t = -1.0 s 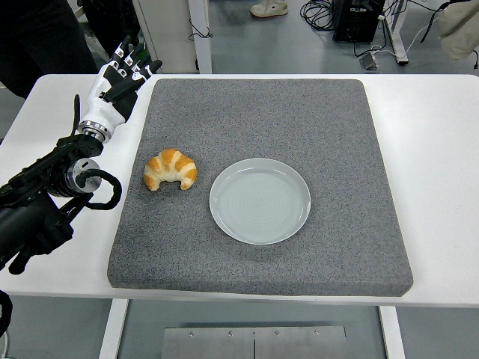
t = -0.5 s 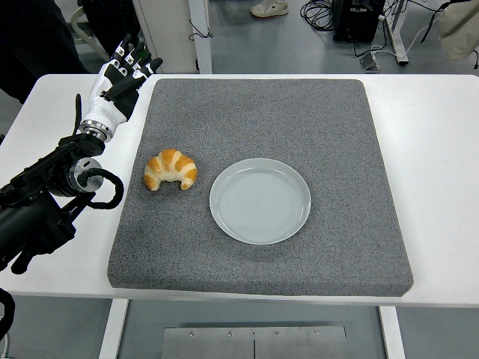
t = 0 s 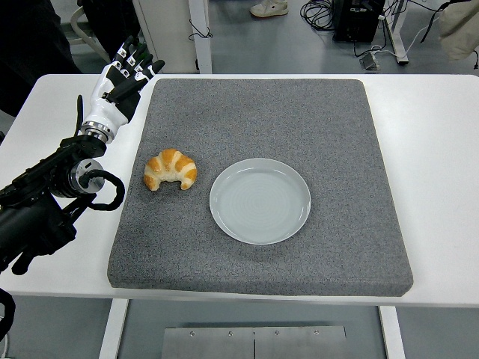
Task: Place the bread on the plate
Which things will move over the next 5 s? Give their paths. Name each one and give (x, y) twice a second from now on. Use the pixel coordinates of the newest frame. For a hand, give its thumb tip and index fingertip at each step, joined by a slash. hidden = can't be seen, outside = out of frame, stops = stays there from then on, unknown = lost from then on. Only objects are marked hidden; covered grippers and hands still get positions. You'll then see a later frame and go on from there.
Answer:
black and white robot hand: (164, 63)/(132, 37) (163, 60)/(130, 35) (167, 58)/(135, 33) (177, 53)/(144, 23) (186, 70)/(163, 17) (163, 125)/(165, 54) (150, 177)/(169, 113) (165, 184)/(182, 123) (175, 184)/(188, 123) (181, 179)/(190, 143) (180, 174)/(189, 146)

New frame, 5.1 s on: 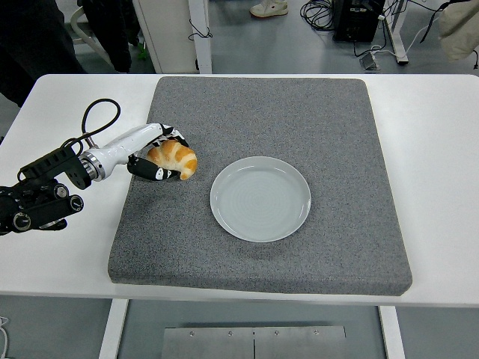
croissant: (171, 159) (155, 103) (152, 53) (208, 51) (281, 106) (287, 174) (270, 192) (264, 198) (261, 191) stops
black and white robot hand: (180, 174)/(189, 147) (163, 119)/(174, 90) (161, 71)/(173, 39) (215, 70)/(232, 38) (283, 123)/(307, 95) (289, 187)/(314, 165) (272, 204)/(295, 183) (267, 211)/(287, 189) (265, 205)/(287, 175) (266, 196)/(289, 148) (266, 182)/(284, 116)

